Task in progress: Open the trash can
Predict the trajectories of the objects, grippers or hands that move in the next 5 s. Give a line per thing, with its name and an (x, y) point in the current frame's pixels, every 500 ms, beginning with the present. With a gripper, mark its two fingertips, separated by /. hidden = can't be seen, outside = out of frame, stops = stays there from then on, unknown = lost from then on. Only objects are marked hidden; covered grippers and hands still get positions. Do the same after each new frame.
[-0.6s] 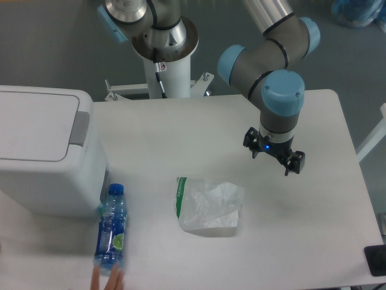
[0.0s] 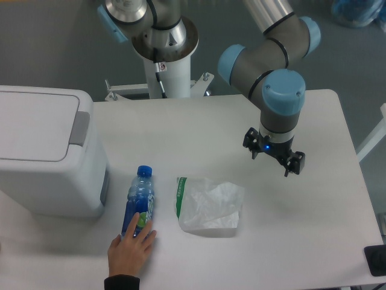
gripper: (287, 172)/(257, 156) (279, 175)/(247, 162) (255, 170)/(219, 161) (180, 168)/(141, 156) (143, 149)/(99, 134) (130, 138)/(88, 122) (120, 148)/(78, 133) (123, 147)/(81, 133) (124, 148)/(81, 133) (137, 147)/(94, 130) (228, 149)/(186, 139)

